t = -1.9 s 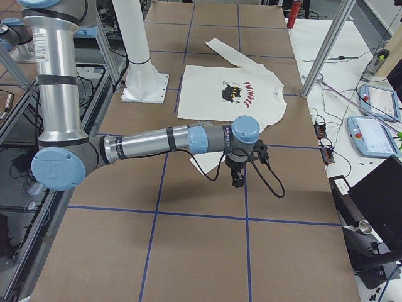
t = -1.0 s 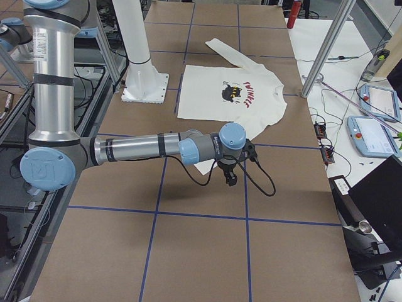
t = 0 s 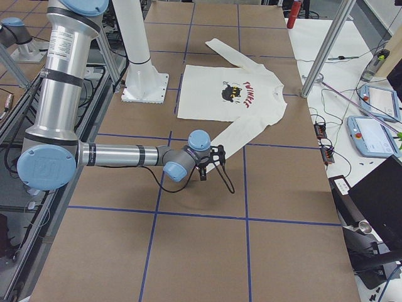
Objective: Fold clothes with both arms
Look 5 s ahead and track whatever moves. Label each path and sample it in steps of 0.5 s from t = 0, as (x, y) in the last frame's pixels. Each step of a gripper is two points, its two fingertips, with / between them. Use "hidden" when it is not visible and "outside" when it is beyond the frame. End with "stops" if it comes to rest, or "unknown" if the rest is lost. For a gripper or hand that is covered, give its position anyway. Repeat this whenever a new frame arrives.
robot's left gripper: outside outside outside outside outside outside outside outside outside outside/(228, 0) (228, 8)/(227, 11)
robot's right gripper: (202, 161)/(204, 176) (203, 163)/(204, 178) (202, 164)/(203, 178) (201, 168)/(202, 176) (203, 169)/(203, 169) (218, 129)/(218, 130) (239, 77)/(238, 77) (236, 52)/(236, 53) (236, 51)/(235, 55) (236, 47)/(234, 59) (238, 75)/(236, 88)

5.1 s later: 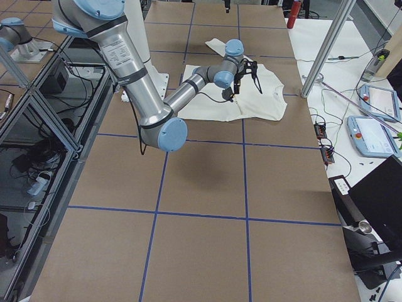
robot's left gripper: (228, 10)/(227, 14) (224, 21)/(223, 25) (219, 31)/(219, 34) (217, 37)/(216, 40) (216, 38)/(215, 41) (216, 40)/(216, 42) (217, 42)/(217, 42) (224, 40)/(224, 40) (241, 52)/(241, 52) (238, 82)/(239, 82) (233, 92)/(236, 93)
robot's right gripper: (238, 80)/(238, 94) (241, 104)/(242, 119) (241, 107)/(243, 122) (241, 106)/(243, 121) (241, 106)/(243, 121) (241, 105)/(243, 120) (242, 106)/(243, 121) (241, 110)/(243, 125) (239, 120)/(241, 136) (234, 127)/(237, 144) (232, 130)/(235, 147)

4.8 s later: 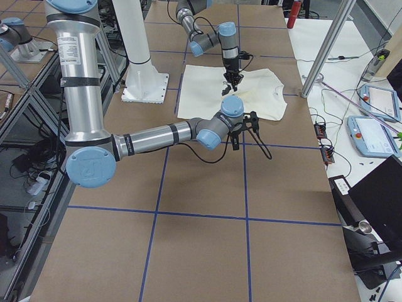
robot's left gripper: (235, 91)/(236, 91) (229, 89)/(238, 92) (221, 63)/(229, 65) (227, 44)/(231, 46) (233, 40)/(235, 44) (233, 40)/(236, 43) (233, 40)/(236, 44) (232, 40)/(235, 44) (232, 41)/(235, 44) (231, 41)/(234, 44) (214, 49)/(219, 52)
robot's right gripper: (232, 129)/(235, 147) (232, 131)/(234, 148) (229, 115)/(229, 131) (205, 91)/(202, 105) (192, 95)/(189, 108) (184, 108)/(180, 120) (181, 111)/(178, 120) (181, 112)/(178, 120) (181, 115)/(179, 118) (180, 115)/(180, 115) (180, 111)/(180, 111)

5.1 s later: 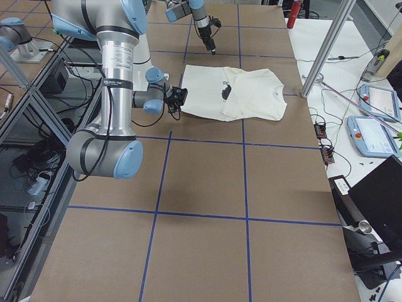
white long-sleeve shirt: (231, 93) (231, 93) (231, 93) (231, 93) (231, 93) (226, 93) (221, 92) (220, 92) (227, 93) (234, 93) (239, 94)
robot's left gripper: (210, 51)/(215, 55) (193, 57)/(198, 62) (187, 62)/(192, 67) (187, 63)/(191, 68) (188, 66)/(189, 67) (188, 66)/(188, 66) (184, 59)/(184, 59) (176, 52)/(176, 52) (204, 50)/(204, 50) (234, 50)/(234, 50) (243, 58)/(244, 58)
robot's right gripper: (180, 110)/(180, 111) (180, 110)/(180, 110) (180, 110)/(180, 110) (180, 110)/(180, 110) (180, 110)/(180, 110) (180, 109)/(180, 109) (172, 106)/(171, 107) (164, 100)/(164, 101) (189, 97)/(189, 97) (229, 104)/(229, 105) (250, 110)/(250, 110)

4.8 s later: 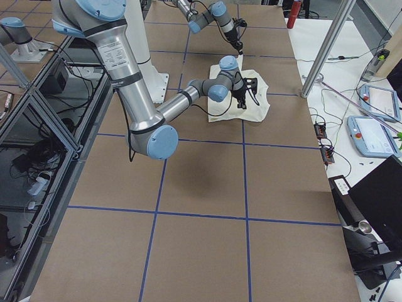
robot's left gripper: (241, 55)/(242, 55) (246, 61)/(246, 61) (248, 63)/(248, 63) (249, 63)/(249, 64) (248, 61)/(251, 62) (247, 60)/(249, 62) stops
robot's right gripper: (245, 108)/(245, 109) (257, 113)/(257, 113) (263, 116)/(263, 116) (263, 118)/(263, 118) (263, 118)/(263, 118) (260, 107)/(260, 114) (234, 103)/(232, 117) (225, 111)/(221, 124) (222, 114)/(218, 124) (219, 113)/(215, 123) (216, 117)/(216, 117)

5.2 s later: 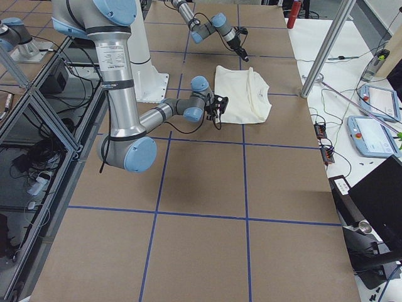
white long-sleeve shirt: (242, 96) (242, 96) (242, 96) (242, 96) (242, 96) (229, 100) (213, 104) (193, 107) (189, 108) stops
robot's left gripper: (245, 60)/(248, 61) (244, 61)/(247, 62) (244, 62)/(246, 63) (243, 62)/(246, 63) (243, 62)/(246, 63) (243, 62)/(246, 63) (241, 62)/(243, 63) (229, 64)/(232, 64) (207, 73)/(211, 73) (198, 78)/(202, 79) (200, 79)/(204, 81)
robot's right gripper: (217, 117)/(217, 117) (220, 116)/(219, 119) (223, 116)/(220, 123) (223, 117)/(219, 124) (221, 121)/(220, 122) (206, 116)/(206, 116) (168, 104)/(168, 104) (148, 98)/(148, 99) (172, 92)/(169, 103) (188, 90)/(184, 105) (191, 91)/(186, 106)

